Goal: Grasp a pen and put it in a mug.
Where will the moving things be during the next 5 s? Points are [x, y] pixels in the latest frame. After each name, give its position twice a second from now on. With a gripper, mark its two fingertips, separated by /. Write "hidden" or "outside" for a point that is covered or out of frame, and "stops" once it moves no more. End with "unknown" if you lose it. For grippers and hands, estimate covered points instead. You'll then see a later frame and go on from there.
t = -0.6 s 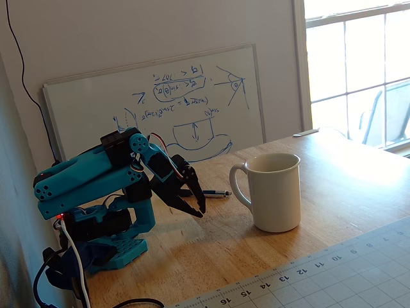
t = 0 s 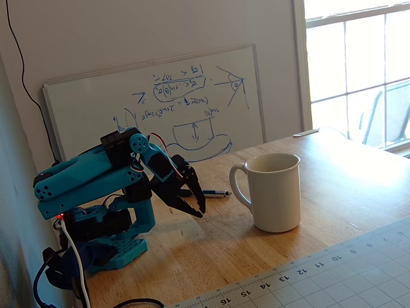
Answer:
blue and black pen: [195, 193] [195, 193] [195, 193] [195, 193] [195, 193] [195, 193] [195, 193] [196, 193] [196, 191] [197, 179] [204, 152]
black robot gripper: [201, 216]/[204, 212] [203, 205]/[206, 201] [208, 190]/[211, 187] [223, 168]/[225, 168] [218, 173]/[222, 178] [202, 184]/[205, 194] [189, 193]/[192, 207] [191, 193]/[193, 202] [192, 192]/[193, 196] [193, 181]/[195, 184] [202, 154]/[203, 157]

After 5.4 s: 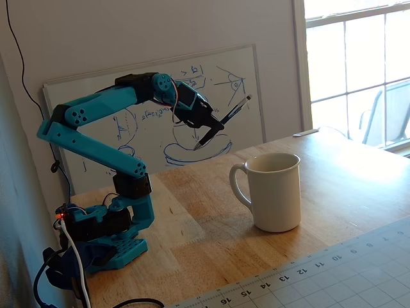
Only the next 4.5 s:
blue and black pen: [223, 123] [240, 92] [259, 91] [264, 116] [277, 168] [279, 182] stops
black robot gripper: [221, 126]/[223, 128] [242, 92]/[244, 94] [260, 92]/[263, 94] [265, 119]/[268, 120] [265, 125]/[269, 126] [261, 106]/[265, 104] [241, 125]/[243, 120] [208, 185]/[211, 180] [201, 212]/[204, 208] [201, 212]/[204, 208]

